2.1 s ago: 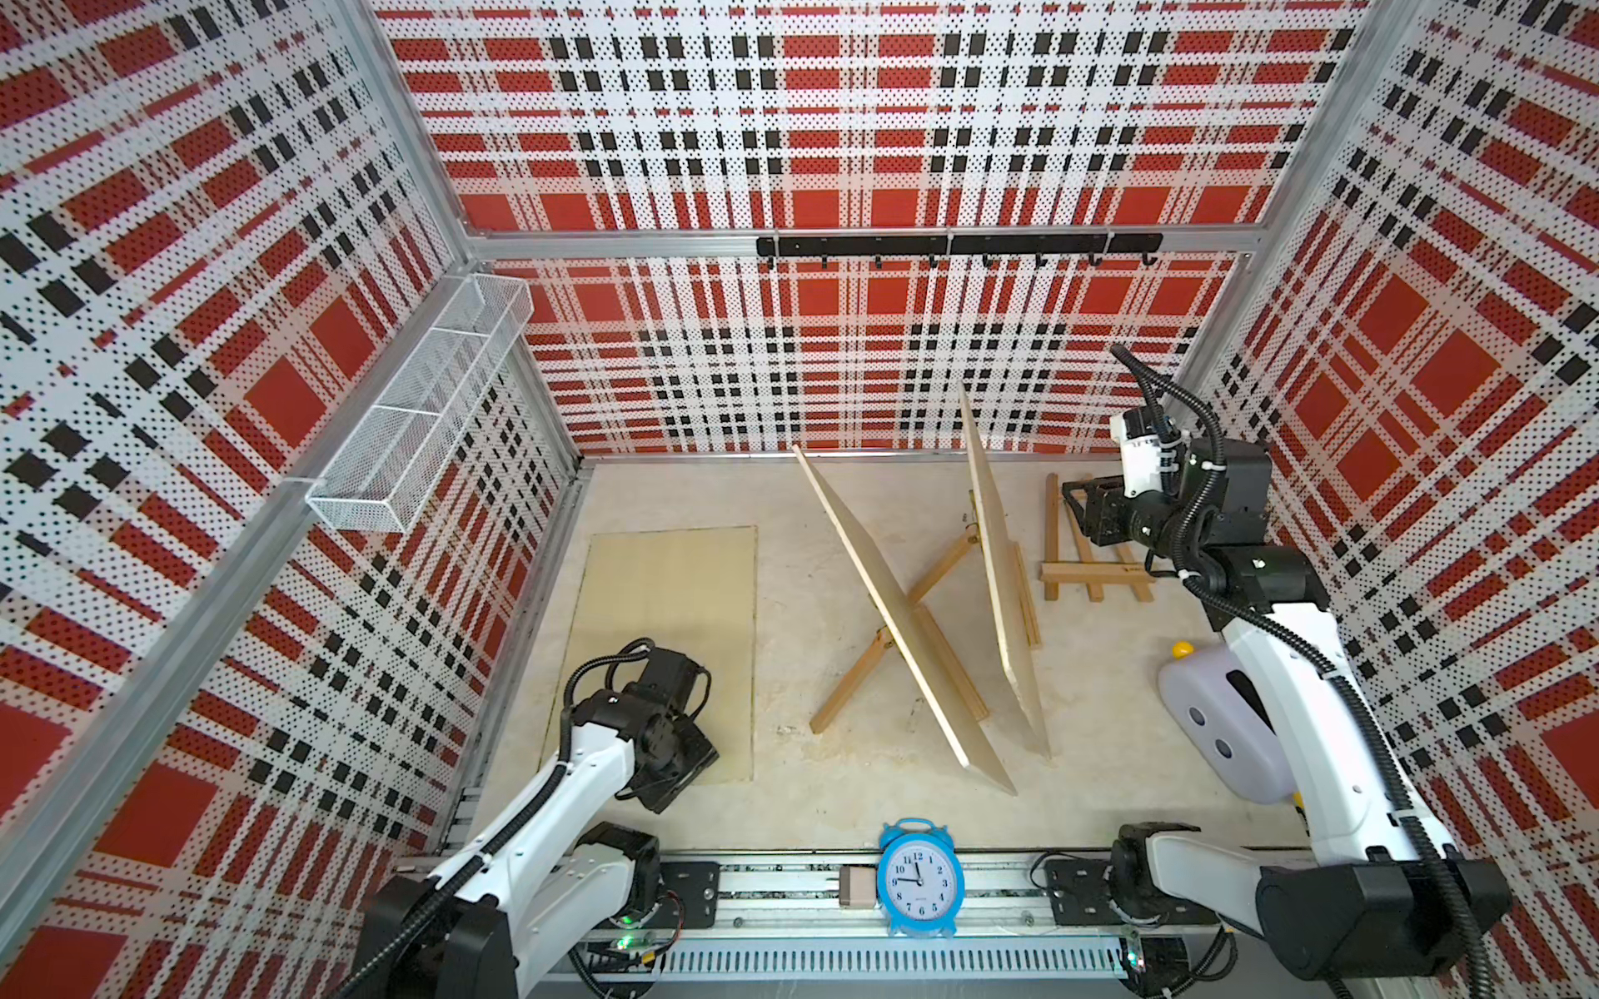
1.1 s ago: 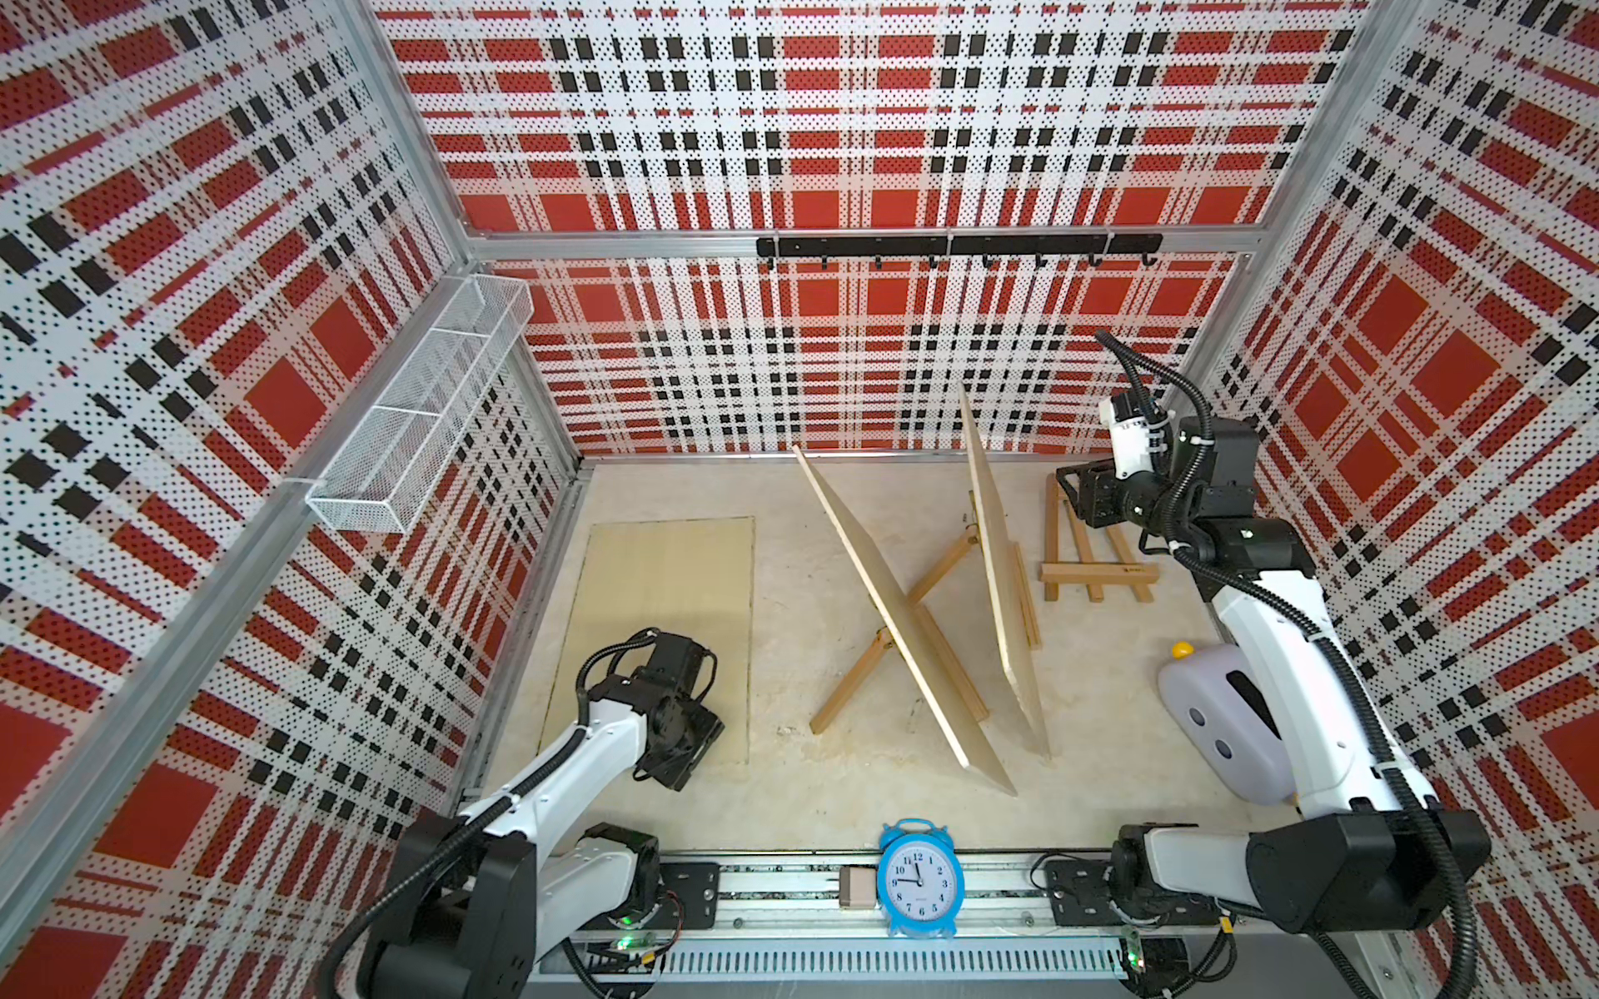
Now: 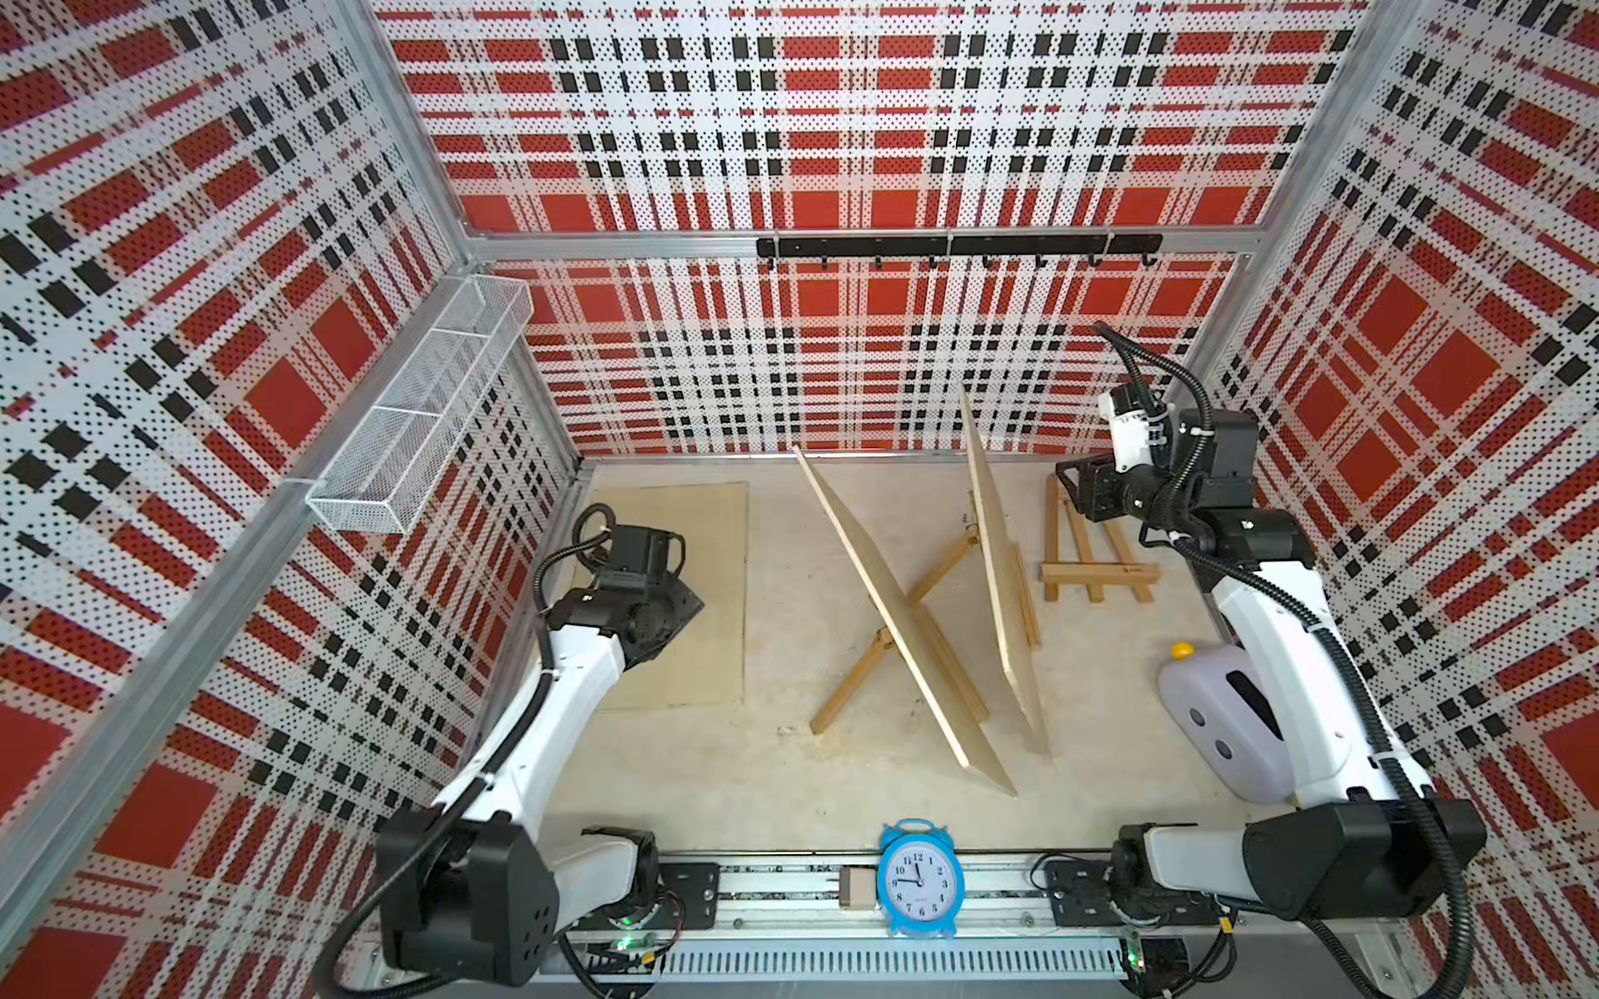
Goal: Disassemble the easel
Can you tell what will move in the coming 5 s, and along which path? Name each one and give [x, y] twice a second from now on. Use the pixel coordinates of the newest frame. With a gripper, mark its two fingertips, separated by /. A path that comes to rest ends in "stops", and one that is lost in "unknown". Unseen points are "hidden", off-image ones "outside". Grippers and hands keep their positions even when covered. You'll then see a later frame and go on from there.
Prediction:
robot's left gripper: [661, 627]/[687, 600] [618, 559]/[643, 540] [585, 521]/[614, 503] [568, 547]/[590, 524] [560, 551]/[580, 526] [576, 539]/[592, 513] [584, 531]/[598, 505] [600, 524]/[614, 498] [603, 525]/[617, 501] [688, 448]/[721, 428] [729, 505]/[771, 488]
robot's right gripper: [1057, 468]/[1087, 462] [1054, 457]/[1082, 451] [1060, 455]/[1089, 452] [1060, 470]/[1088, 472] [1051, 474]/[1077, 478] [1053, 473]/[1079, 477] [1055, 475]/[1082, 480] [1058, 478]/[1085, 482] [1057, 479]/[1084, 484] [1052, 462]/[1078, 467] [1075, 500]/[1105, 507]

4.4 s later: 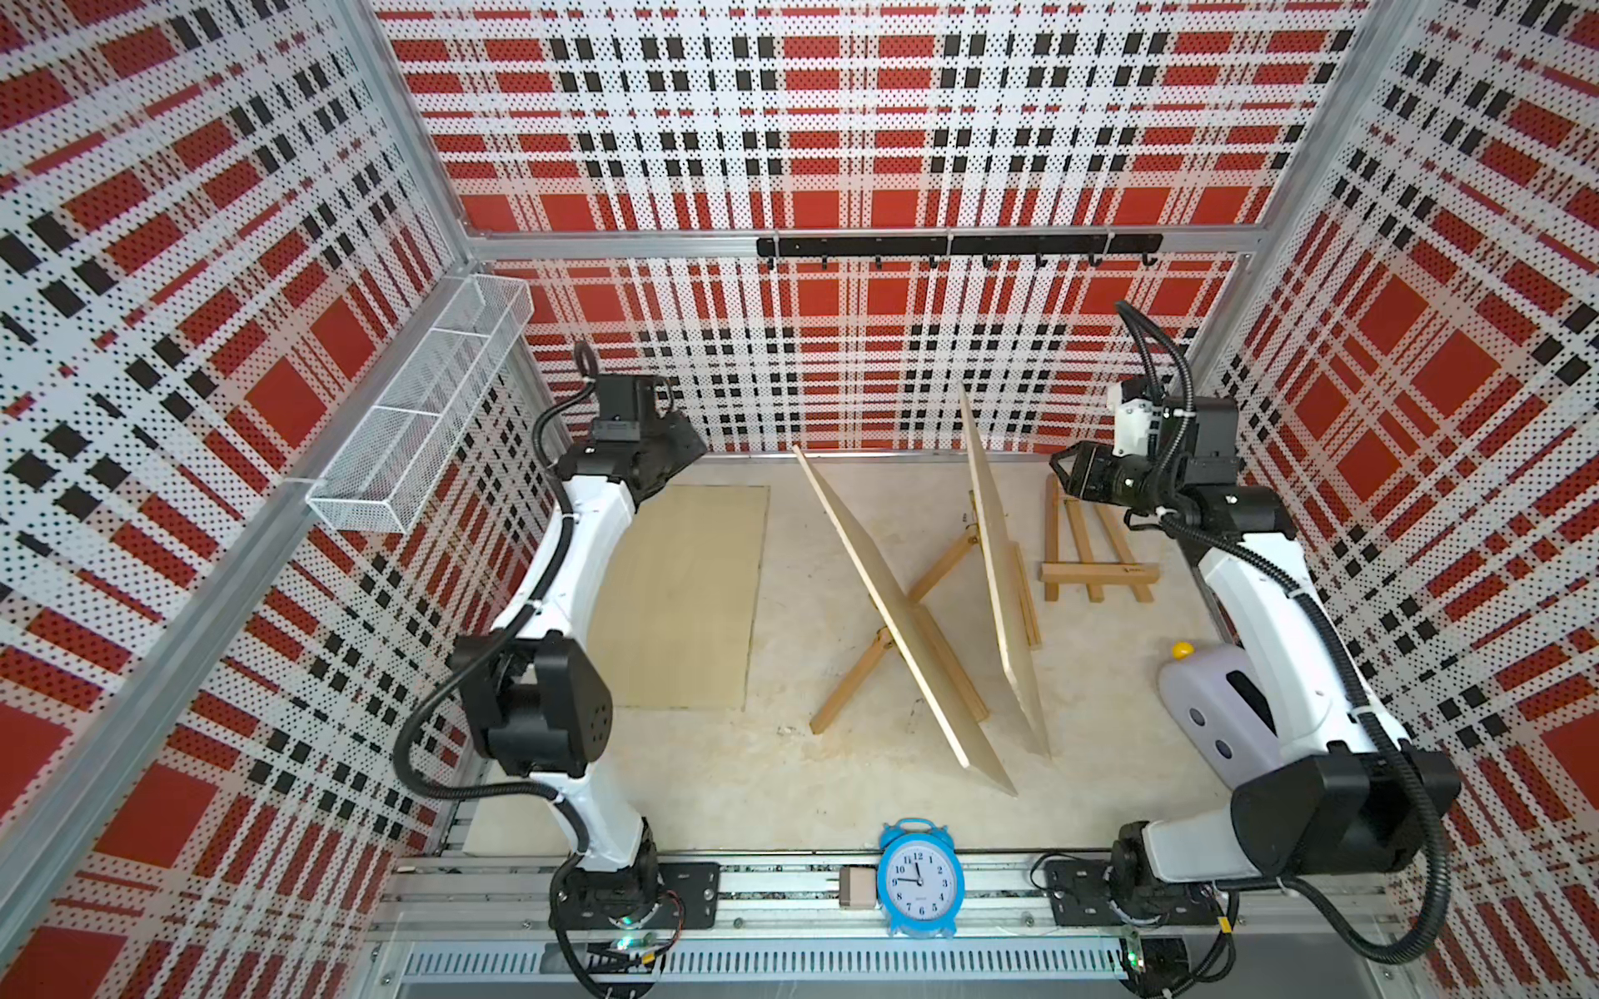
plywood board: [904, 622] [904, 622] [904, 622] [904, 622] [904, 622] [909, 628] [913, 634] [901, 632] [821, 595] [740, 559] [710, 546]
robot's left gripper: [665, 456]/[694, 436] [703, 488]/[744, 470] [812, 584]/[864, 571] [867, 588]/[912, 578] [853, 579]/[884, 572] [873, 580]/[886, 576] [888, 573]/[893, 571] [893, 563]/[899, 562] [869, 518]/[875, 517] [736, 492]/[742, 491] [584, 495]/[591, 493]
robot's right gripper: [1052, 459]/[1078, 464] [1073, 492]/[1102, 498] [1061, 529]/[1089, 534] [1045, 537]/[1070, 541] stops

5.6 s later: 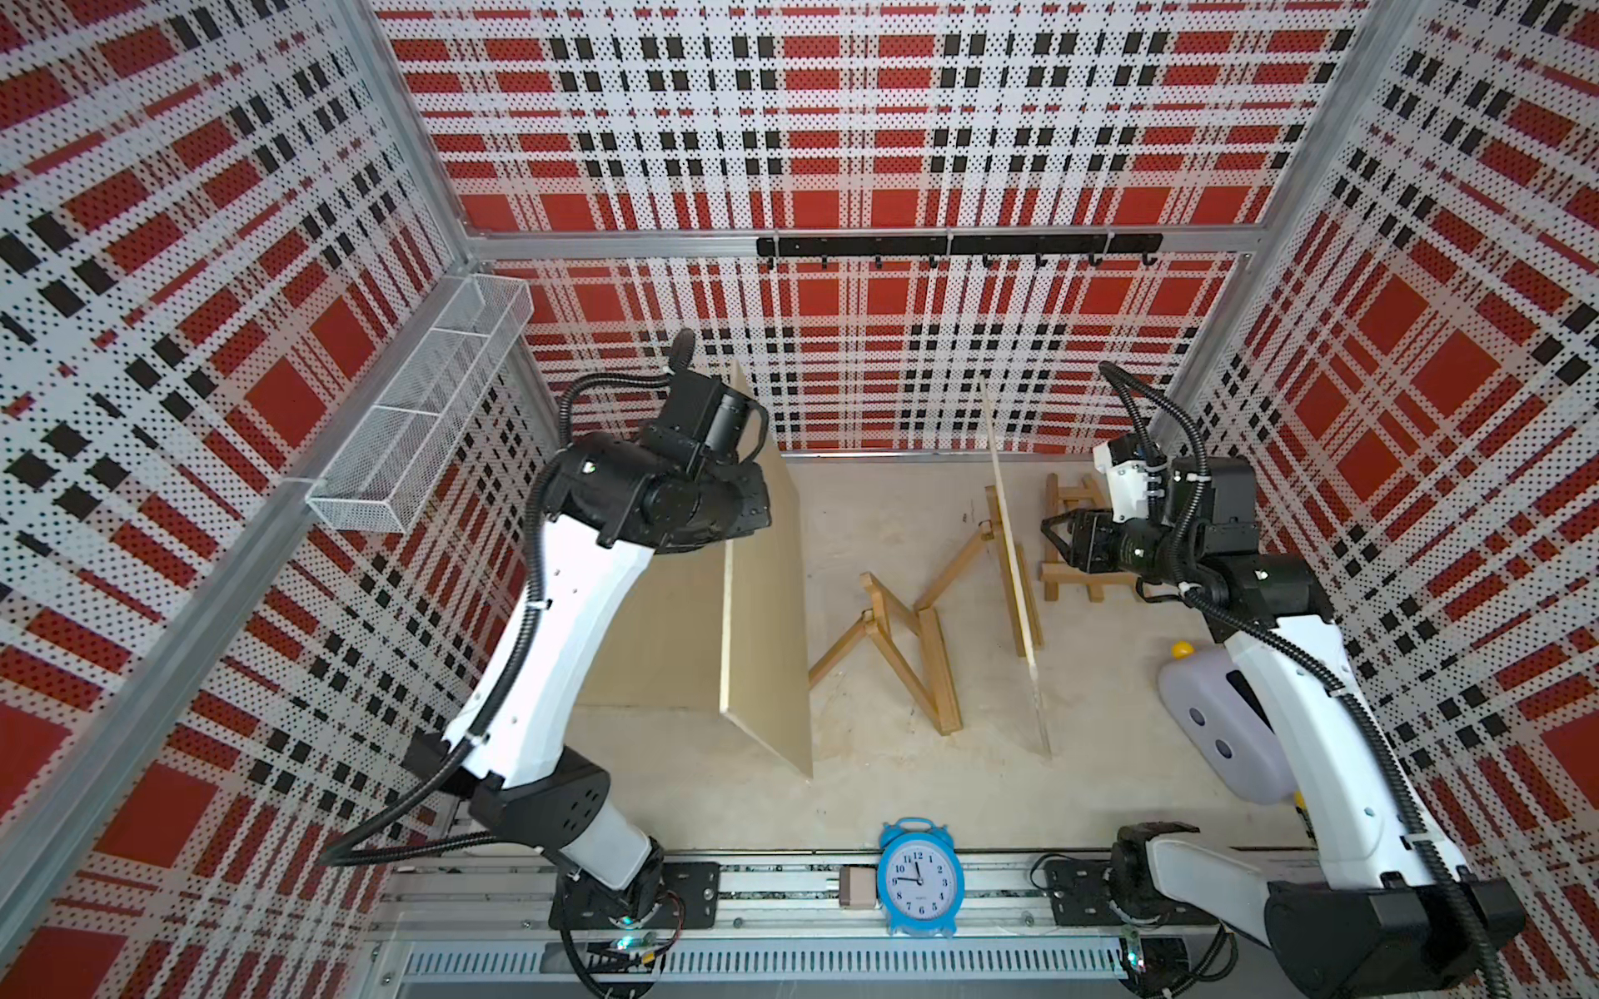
plywood board: [764, 574] [735, 554] [717, 549] [702, 554] [690, 558] [689, 557] [695, 566] [701, 577] stops
robot's left gripper: [740, 509]/[746, 508] [703, 486]/[708, 484] [685, 487]/[689, 486] [660, 505]/[663, 503] [637, 522]/[642, 519] [633, 525]/[640, 521] [638, 542]/[648, 535] [513, 620]/[548, 617] [606, 535]/[644, 533] [753, 576]/[787, 571] [796, 558]/[827, 556]
robot's right gripper: [1042, 525]/[1067, 525] [1032, 519]/[1058, 518] [982, 518]/[1009, 517] [989, 510]/[1017, 510] stops

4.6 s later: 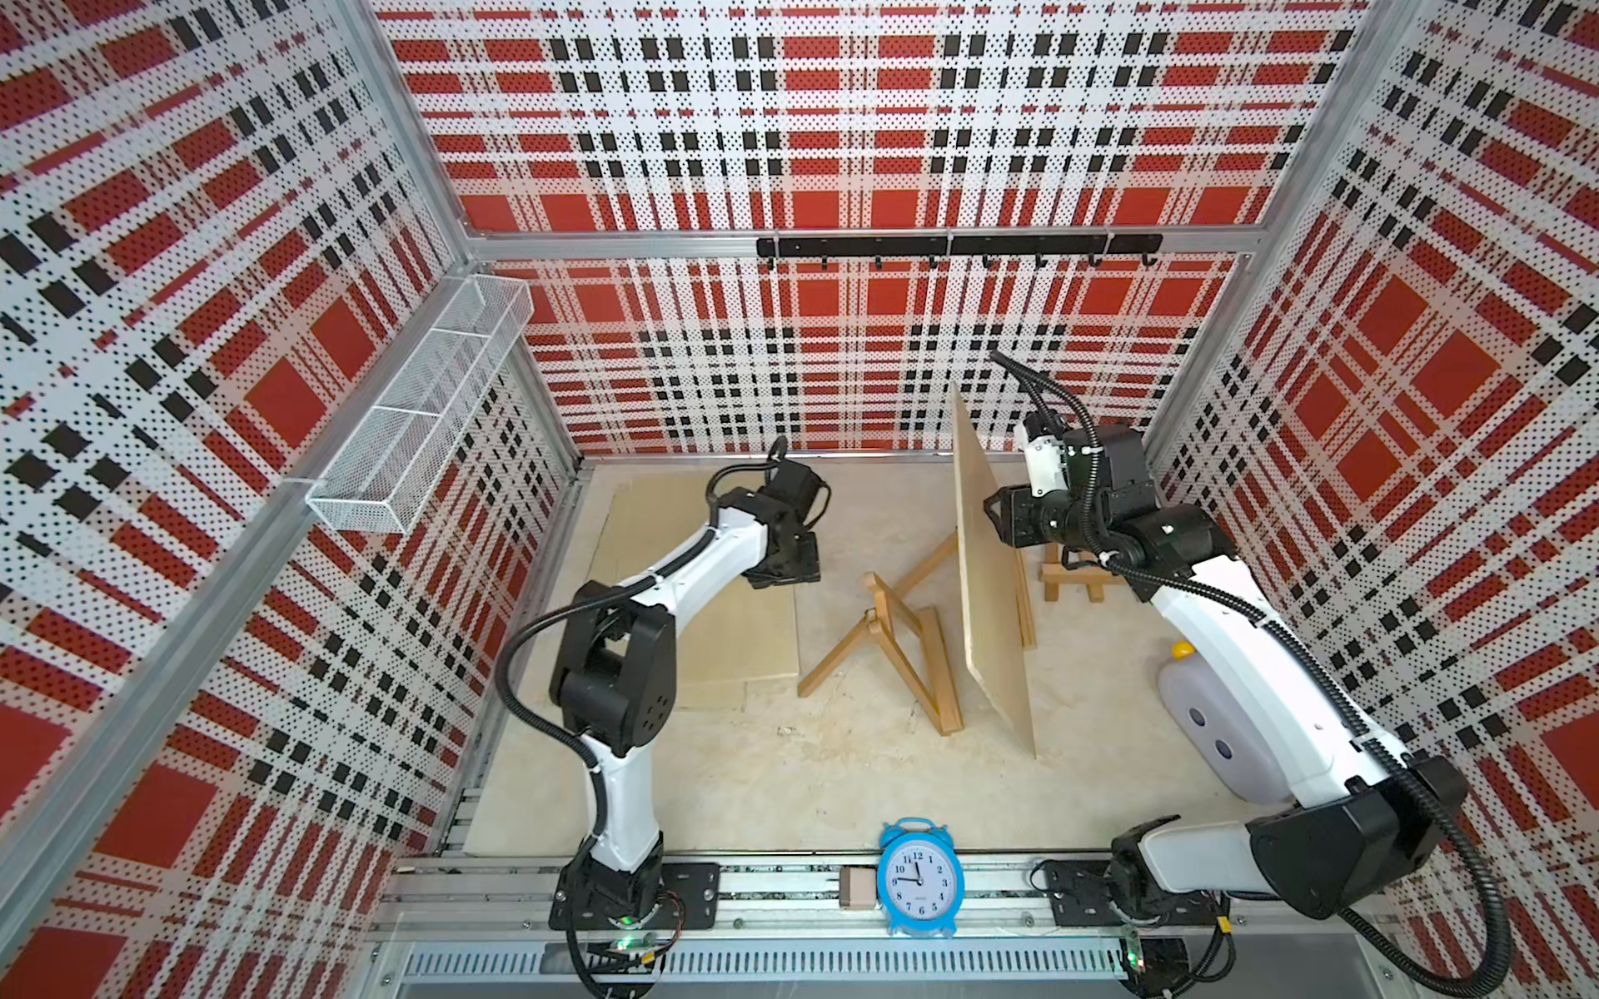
plywood board: [702, 579] [702, 579] [702, 579] [683, 581] [675, 583] stops
robot's left gripper: [774, 576]/[808, 571] [792, 554]/[823, 553] [773, 566]/[803, 568] [745, 584]/[775, 585] [732, 595]/[760, 597] [728, 602]/[756, 604] [721, 601]/[751, 602] [704, 549]/[728, 542] [576, 621]/[600, 607] [562, 649]/[582, 628] [548, 651]/[570, 631]
robot's right gripper: [986, 504]/[1014, 501] [997, 506]/[1025, 503] [1003, 508]/[1031, 505] [1002, 513]/[1029, 511] [1000, 516]/[1026, 514] [1001, 518]/[1027, 517] [1001, 519]/[1027, 517] [1003, 519]/[1029, 518] [1007, 520]/[1033, 518] [1002, 532]/[1028, 530] [995, 514]/[1021, 512]

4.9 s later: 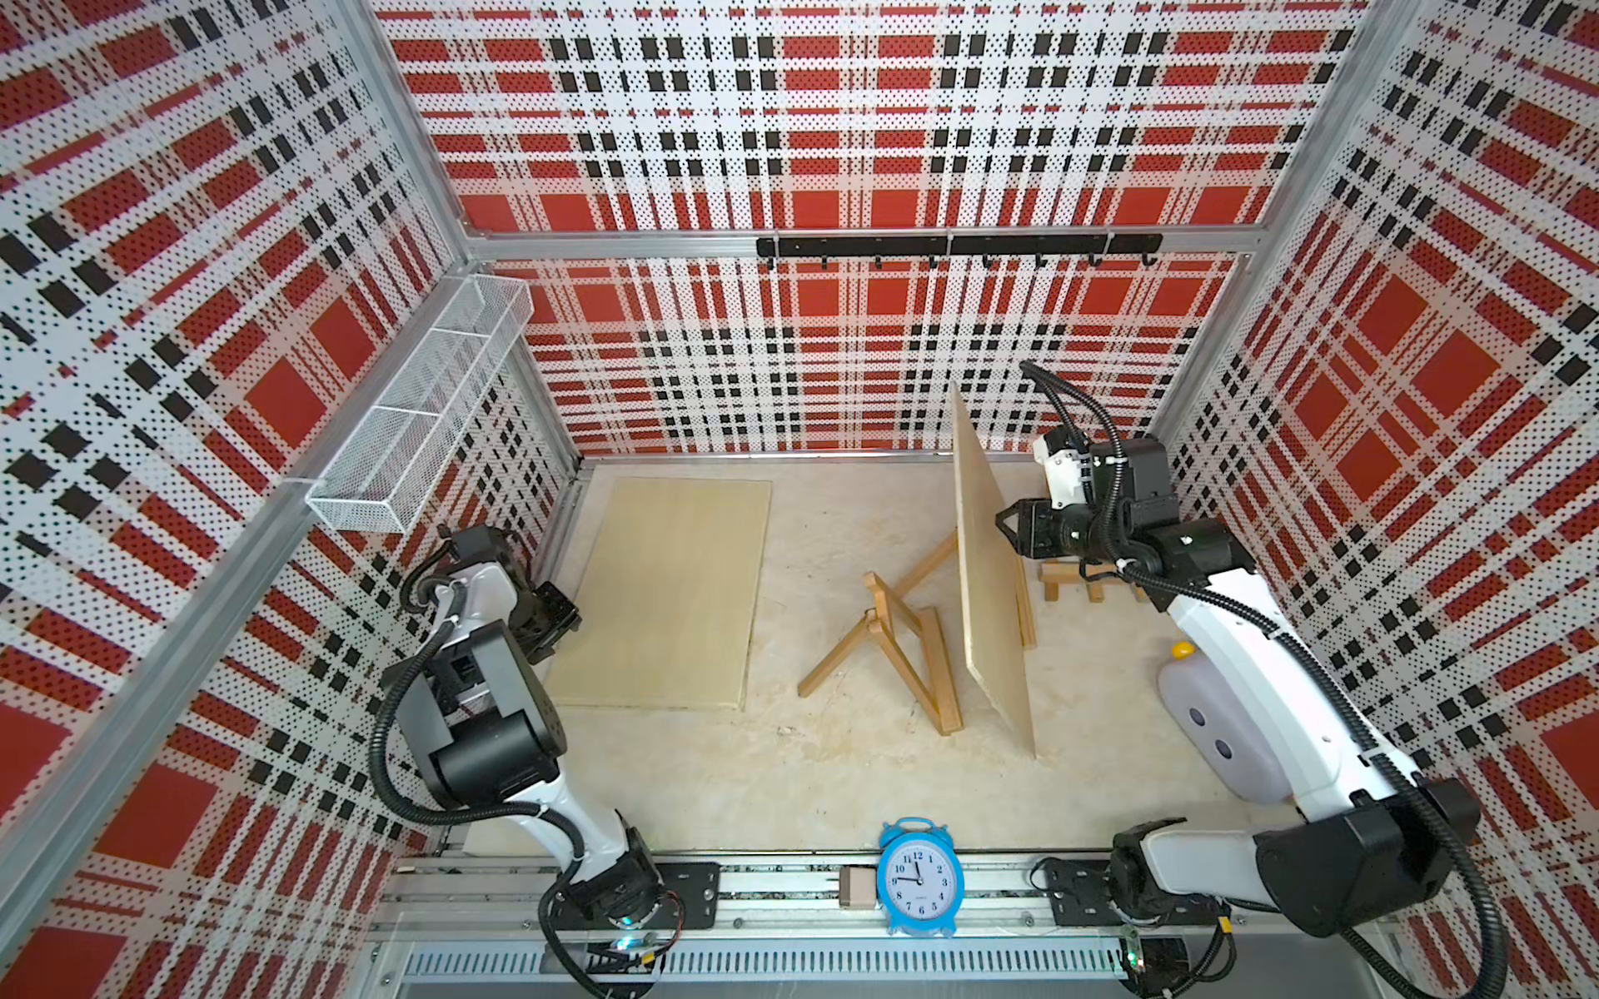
robot's left gripper: [553, 650]/[574, 629] [541, 660]/[564, 640] [543, 673]/[567, 654] [544, 676]/[567, 658] [542, 683]/[566, 665] [591, 571]/[617, 561] [779, 581]/[802, 576] [856, 613]/[884, 607] [875, 615]/[897, 610] [877, 634]/[897, 629] [881, 634]/[897, 630]

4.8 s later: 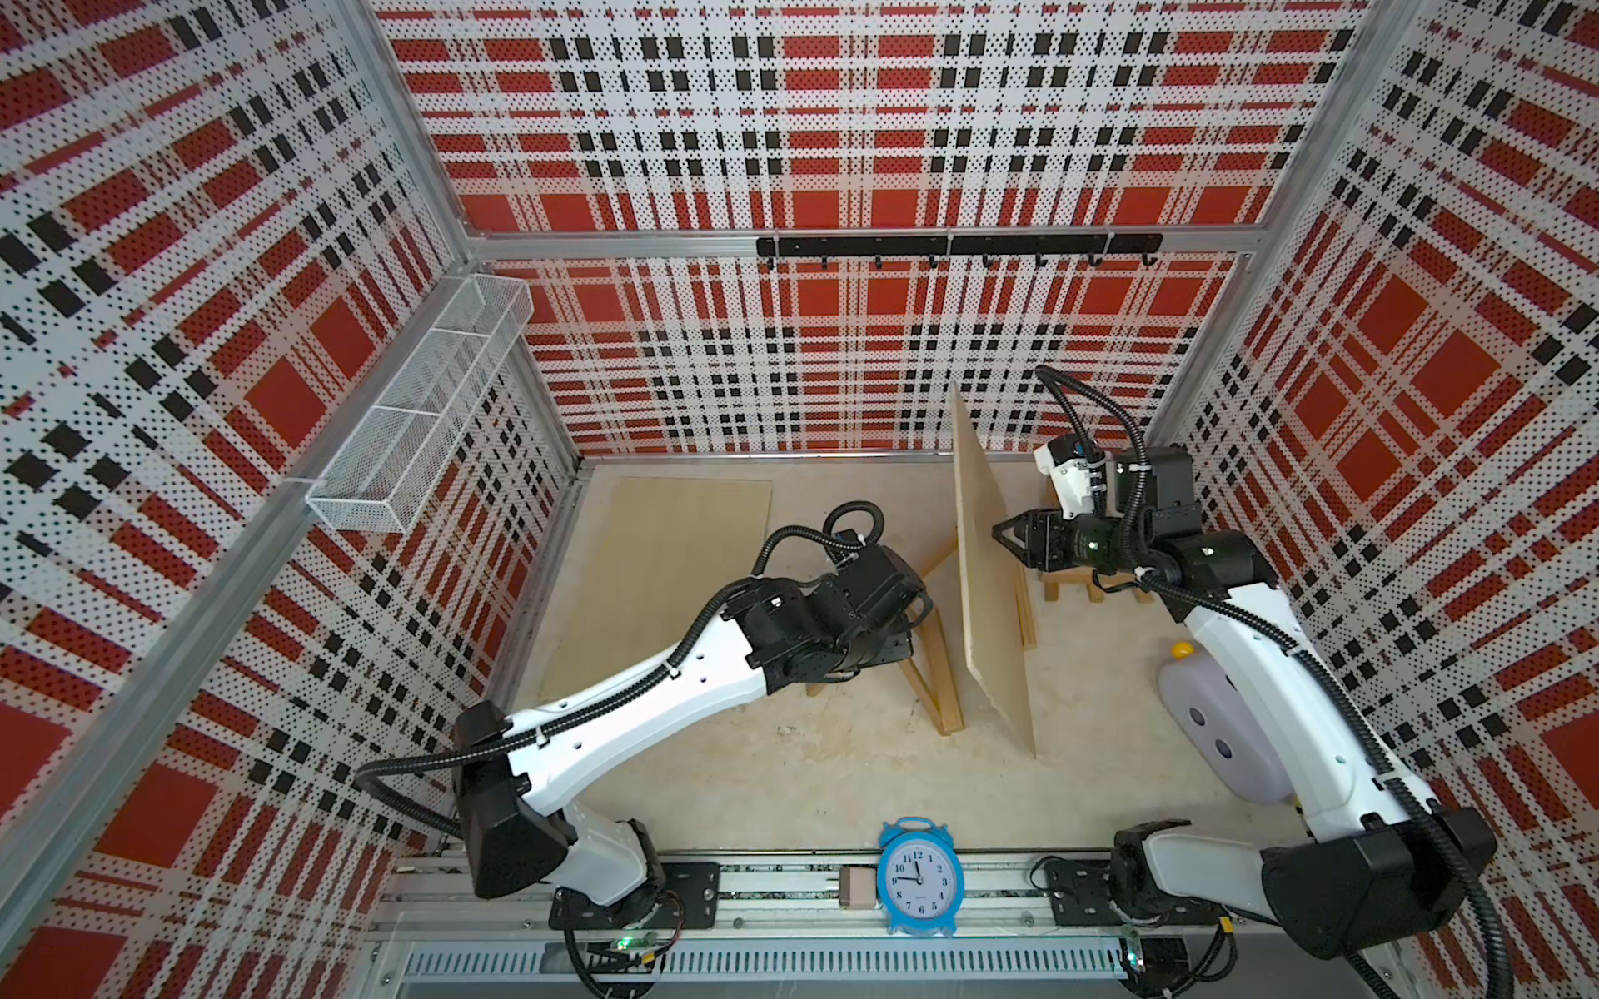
small wooden easel: [897, 649] [873, 647] [849, 644] [809, 617] [822, 647] [826, 659] [830, 670] [835, 682] [832, 651] [830, 620] [827, 589]
robot's left gripper: [879, 635]/[897, 631] [891, 630]/[899, 628] [819, 618]/[830, 616] [748, 597]/[759, 597] [749, 614]/[760, 617] [757, 624]/[767, 626] [764, 632]/[774, 634] [767, 631]/[777, 633] [740, 597]/[775, 604] [743, 602]/[772, 606] [758, 594]/[792, 599]
robot's right gripper: [995, 531]/[1015, 529] [996, 533]/[1016, 531] [1002, 534]/[1022, 530] [989, 513]/[1002, 498] [889, 608]/[898, 578] [856, 618]/[864, 589] [833, 622]/[842, 593] [825, 619]/[830, 604] [830, 594]/[836, 582] [832, 522]/[842, 512] [832, 530]/[842, 521]

